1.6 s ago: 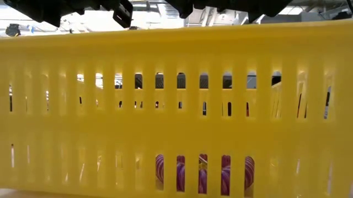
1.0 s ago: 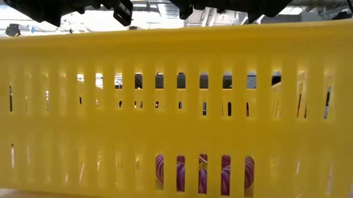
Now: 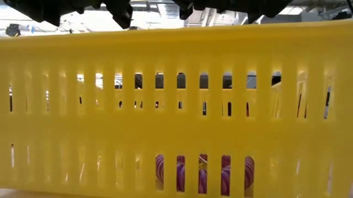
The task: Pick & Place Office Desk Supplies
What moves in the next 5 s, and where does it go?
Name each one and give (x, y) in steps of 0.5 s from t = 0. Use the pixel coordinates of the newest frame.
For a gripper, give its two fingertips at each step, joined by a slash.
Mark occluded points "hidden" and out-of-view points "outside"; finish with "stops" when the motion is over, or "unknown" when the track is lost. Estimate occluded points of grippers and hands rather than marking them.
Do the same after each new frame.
yellow plastic basket: (179, 113) (179, 113) (179, 113) (179, 113) (179, 113) (172, 97) (168, 89) (182, 108) (188, 115) stops
purple coiled cord: (204, 173) (204, 173) (204, 173) (204, 173) (204, 173) (203, 156) (204, 146) (217, 169) (222, 178) stops
orange coiled cord: hidden hidden hidden hidden (175, 26) (185, 77) (196, 118) (209, 123) (184, 151) (164, 168) (164, 168)
left gripper: (126, 28)/(131, 9) (135, 21)/(128, 7) (145, 14)/(125, 6) (149, 13)/(124, 7) (149, 16)/(125, 10) (144, 21)/(124, 4) (141, 24)/(125, 0) (144, 21)/(127, 0) (134, 11)/(124, 12) (124, 9)/(116, 19) (130, 34)/(119, 39)
right gripper: (183, 19)/(173, 1) (190, 14)/(186, 2) (197, 10)/(199, 2) (197, 13)/(201, 9) (192, 23)/(195, 20) (198, 61)/(205, 62) (203, 89)/(212, 94) (202, 78)/(212, 82) (206, 34)/(216, 31) outside outside

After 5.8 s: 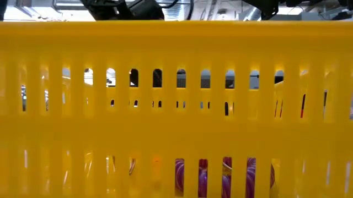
left gripper: (152, 93)/(135, 93) (159, 103)/(140, 103) (165, 110)/(143, 110) (165, 110)/(143, 110) (165, 110)/(143, 110) (165, 110)/(143, 110) (167, 112)/(146, 112) (170, 116)/(152, 116) (173, 120)/(156, 120) (169, 116)/(154, 116) (167, 113)/(152, 113)

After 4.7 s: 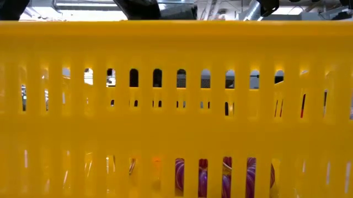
left gripper: (165, 113)/(152, 113) (168, 114)/(153, 114) (170, 115)/(154, 115) (171, 116)/(155, 116) (170, 117)/(156, 117) (168, 118)/(157, 118) (165, 118)/(157, 118) (168, 91)/(160, 91) (176, 55)/(168, 55) (183, 46)/(175, 46) (189, 42)/(181, 42)
right gripper: (264, 17)/(277, 9) (264, 17)/(277, 9) (264, 17)/(277, 9) (264, 17)/(277, 9) (264, 17)/(277, 9) (264, 17)/(277, 9) (264, 17)/(277, 9) (264, 19)/(277, 11) (212, 15)/(218, 28) (212, 28)/(220, 34) (210, 30)/(218, 36)

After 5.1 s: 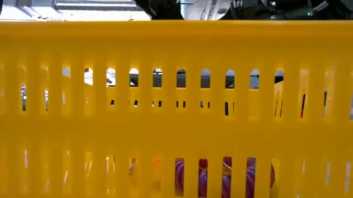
left gripper: (190, 41)/(182, 41) (193, 41)/(184, 41) (193, 41)/(185, 41) (199, 41)/(185, 41) (178, 18)/(150, 18) (145, 19)/(129, 17) (113, 20)/(108, 15) (113, 20)/(108, 15) (113, 23)/(106, 18) stops
right gripper: (210, 30)/(218, 36) (212, 33)/(220, 38) (212, 33)/(221, 38) (212, 33)/(221, 38) (225, 25)/(234, 33) (263, 21)/(272, 32) (301, 16)/(309, 30) (295, 64)/(309, 68) (294, 89)/(312, 89) (295, 100)/(314, 100) (290, 108)/(308, 108)

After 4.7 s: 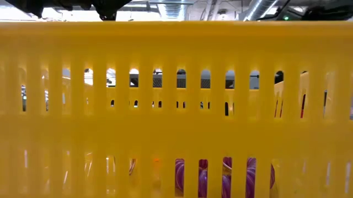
left gripper: (113, 24)/(104, 19) (113, 24)/(104, 19) (113, 24)/(104, 19) (117, 21)/(104, 15) (133, 8)/(108, 0) (132, 9)/(109, 1) (122, 18)/(110, 3) (110, 22)/(100, 2) (98, 25)/(97, 6) (97, 45)/(95, 31) (102, 79)/(93, 71)
right gripper: (295, 105)/(314, 105) (287, 110)/(303, 110) (284, 108)/(299, 108) (276, 102)/(289, 102) (252, 71)/(263, 72) (245, 33)/(255, 32) (241, 21)/(246, 6) (228, 16)/(238, 17) (235, 8)/(243, 23) (247, 26)/(255, 40) (253, 61)/(265, 68)

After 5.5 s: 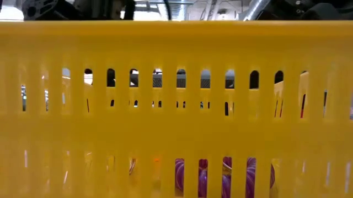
brown cardboard box: hidden hidden hidden hidden hidden hidden hidden hidden hidden (201, 102) (197, 91)
left gripper: (108, 113)/(91, 110) (114, 116)/(94, 113) (128, 120)/(108, 117) (135, 125)/(115, 123) (137, 127)/(118, 124) (143, 128)/(125, 125) (151, 129)/(135, 127) (160, 127)/(146, 124) (172, 115)/(160, 114) (178, 100)/(167, 100) (176, 85)/(165, 85)
right gripper: (259, 96)/(276, 96) (263, 103)/(279, 103) (267, 109)/(283, 109) stops

